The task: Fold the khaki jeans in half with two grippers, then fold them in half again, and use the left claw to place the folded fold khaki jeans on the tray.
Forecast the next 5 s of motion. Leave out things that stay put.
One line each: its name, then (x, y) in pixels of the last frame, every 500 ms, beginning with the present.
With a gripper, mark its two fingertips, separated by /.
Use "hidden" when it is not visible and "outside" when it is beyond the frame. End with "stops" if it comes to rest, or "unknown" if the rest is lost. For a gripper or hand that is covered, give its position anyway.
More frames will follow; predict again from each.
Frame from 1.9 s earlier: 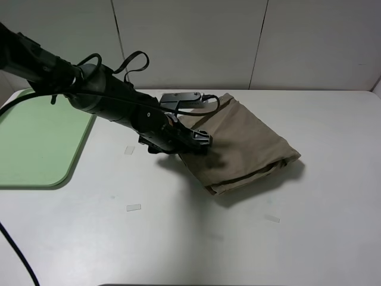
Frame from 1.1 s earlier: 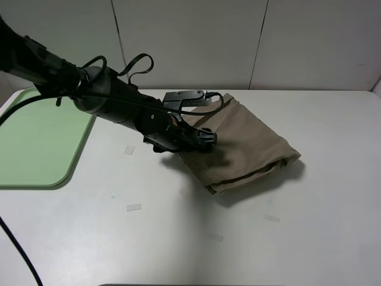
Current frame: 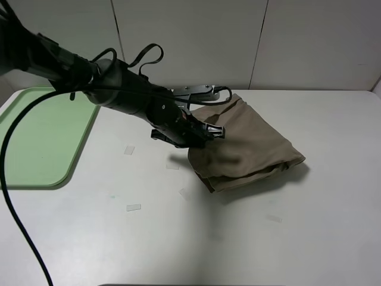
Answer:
folded khaki jeans: (240, 144) (232, 145) (232, 145) (231, 146) (228, 148) (227, 148) (229, 148) (229, 148) (230, 148) (228, 151) (176, 141)
left black gripper: (196, 147)/(201, 147) (193, 138)/(198, 138) (193, 138)/(198, 138) (185, 138)/(200, 140) (167, 138)/(203, 144) (157, 137)/(198, 142) (166, 138)/(205, 138) (172, 138)/(211, 140) (193, 140)/(200, 141) (192, 139)/(197, 139) (148, 116)/(152, 116)

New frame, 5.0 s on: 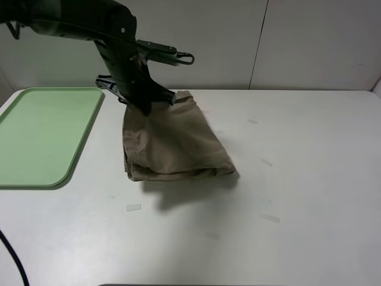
folded khaki jeans: (171, 141) (108, 137) (64, 128) (49, 128) (43, 126) (27, 127) stops
left black gripper: (144, 114)/(148, 114) (86, 113)/(90, 113) (39, 108)/(43, 108) (26, 113)/(31, 113) (23, 112)/(28, 111) (1, 116)/(3, 115) (3, 110)/(11, 110) (0, 104)/(22, 102) (0, 95)/(12, 93) outside outside

